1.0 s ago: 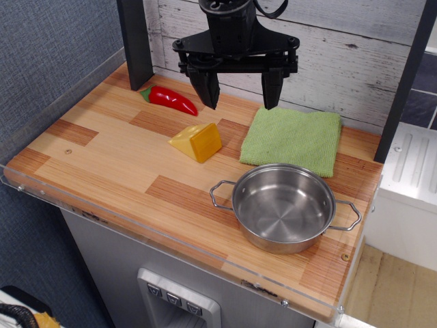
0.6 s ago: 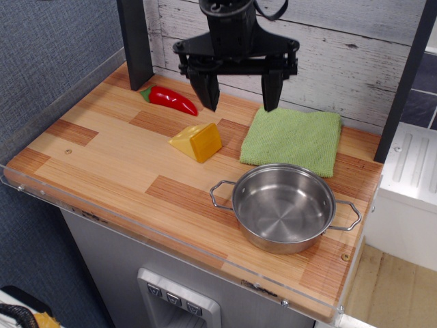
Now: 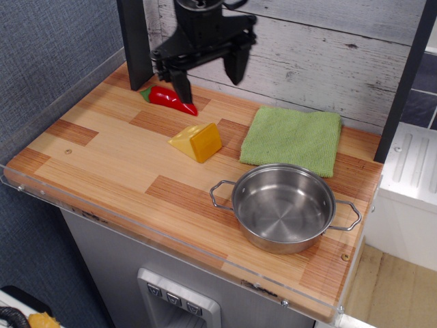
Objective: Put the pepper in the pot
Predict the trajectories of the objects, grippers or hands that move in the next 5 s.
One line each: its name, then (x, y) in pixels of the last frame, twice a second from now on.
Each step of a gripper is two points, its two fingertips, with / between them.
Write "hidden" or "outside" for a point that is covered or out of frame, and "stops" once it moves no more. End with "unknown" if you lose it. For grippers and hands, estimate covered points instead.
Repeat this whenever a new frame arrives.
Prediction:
red chili pepper: (169, 99) (169, 99) (169, 99) (169, 99) (169, 99) (170, 99) (171, 101) (170, 101) (169, 90) (172, 84) (197, 83)
black robot gripper: (188, 104)/(236, 85) (161, 93)/(197, 70) (145, 97)/(175, 74) (145, 98)/(171, 77) (143, 98)/(168, 78) (145, 108)/(167, 91) (147, 107)/(165, 92) (149, 107)/(164, 93) (147, 96)/(163, 81) (150, 90)/(166, 75) (171, 86)/(193, 71)

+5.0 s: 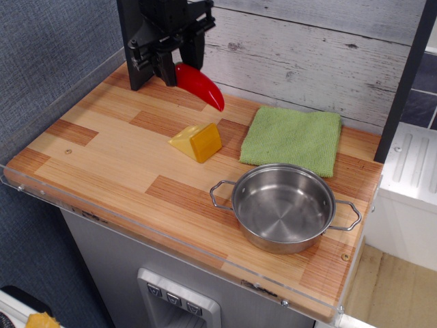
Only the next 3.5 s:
red chili pepper: (197, 83) (220, 119) (253, 162) (281, 188) (304, 208) (288, 207) stops
black robot gripper: (171, 86)/(193, 71) (192, 115)/(221, 101) (226, 153)/(257, 141) (253, 178)/(286, 167) (277, 198)/(310, 188) (254, 198)/(294, 183) (243, 195)/(296, 177) (227, 182)/(283, 168)

